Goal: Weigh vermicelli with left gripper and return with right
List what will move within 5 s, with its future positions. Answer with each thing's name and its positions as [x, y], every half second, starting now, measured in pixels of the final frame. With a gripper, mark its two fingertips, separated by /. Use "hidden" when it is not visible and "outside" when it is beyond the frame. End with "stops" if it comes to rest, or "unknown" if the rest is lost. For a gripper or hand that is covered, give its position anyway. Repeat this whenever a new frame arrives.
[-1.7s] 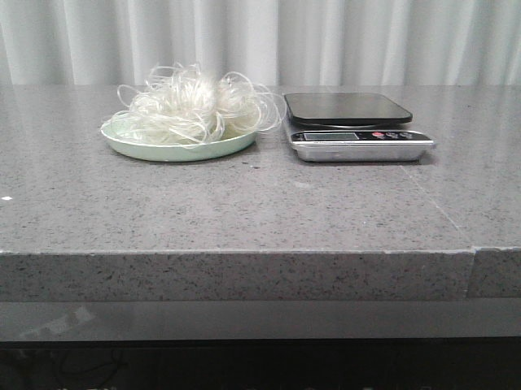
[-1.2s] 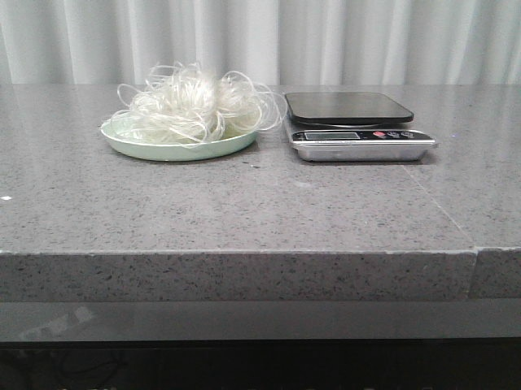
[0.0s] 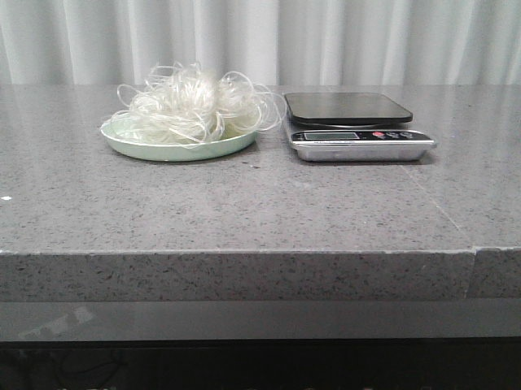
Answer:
white vermicelli bundle: [194, 108] [194, 108] [194, 108] [194, 108] [194, 108] [194, 108] [194, 108] [194, 109] [237, 44] [305, 26] [352, 59]
left gripper: outside outside outside [2, 4]/[58, 9] [138, 38]/[193, 42] [179, 71]/[226, 82] [186, 78]/[219, 87] [193, 85]/[211, 91] outside outside [355, 18]/[370, 22]

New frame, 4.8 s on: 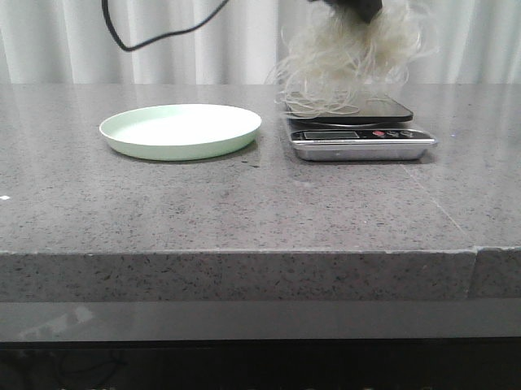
white vermicelli bundle: [352, 55] [353, 63] [354, 72] [355, 78] [355, 78] [355, 78] [355, 78] [355, 80] [340, 68] [281, 11] [170, 20]
right gripper: outside outside outside outside outside outside [359, 18]/[411, 22] [338, 53]/[379, 49] [347, 63]/[379, 55] outside outside

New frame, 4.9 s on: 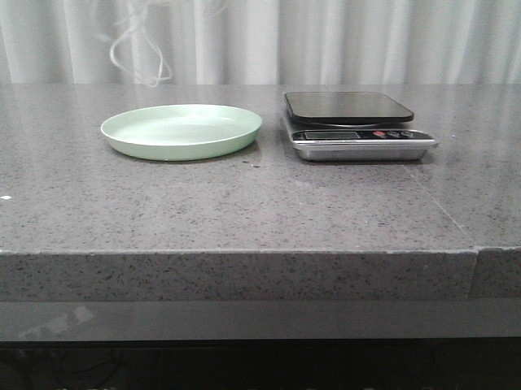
white vermicelli bundle: [167, 0] [177, 77] [181, 107] stops

